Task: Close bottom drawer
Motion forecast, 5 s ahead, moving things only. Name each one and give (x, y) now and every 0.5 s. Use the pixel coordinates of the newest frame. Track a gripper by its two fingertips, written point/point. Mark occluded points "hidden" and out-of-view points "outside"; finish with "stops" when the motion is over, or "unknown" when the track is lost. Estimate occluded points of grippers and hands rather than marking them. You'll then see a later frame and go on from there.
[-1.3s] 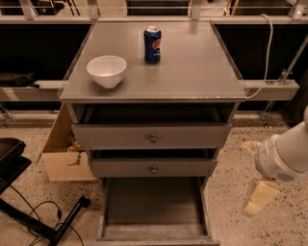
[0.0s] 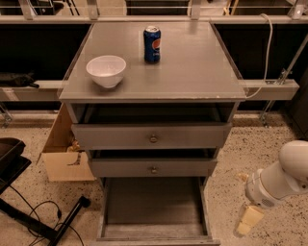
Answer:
gray wooden drawer with knob: (155, 212) (155, 212) (155, 212) (155, 212) (155, 212) (155, 212) (155, 212) (155, 212) (155, 212) (155, 210) (155, 204)
robot gripper with yellow fingers: (238, 234)/(237, 177) (233, 243)/(235, 198) outside outside outside outside outside outside outside outside outside

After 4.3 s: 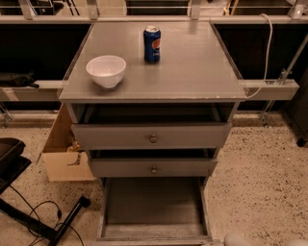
gray wooden drawer with knob: (155, 212) (155, 206) (155, 199) (154, 194) (154, 191) (154, 189) (154, 184) (154, 181) (154, 174) (154, 173) (154, 171)
robot gripper with yellow fingers: outside outside outside (182, 232)/(182, 229) (182, 228)/(182, 225) (182, 224)/(182, 221) (181, 221)/(181, 218) (180, 214)/(180, 212) (180, 211)/(180, 208) (179, 204)/(179, 201) (178, 202)/(178, 200)

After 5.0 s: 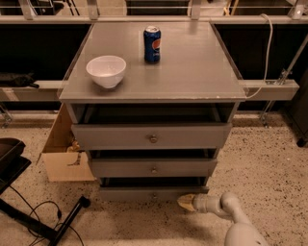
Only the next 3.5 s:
robot gripper with yellow fingers: (178, 202)/(178, 200) (176, 206)/(178, 197) (176, 216)/(181, 193) (178, 216)/(182, 193) (178, 207)/(181, 196) (196, 198)/(197, 193) (221, 193)/(222, 190) (243, 192)/(244, 187)

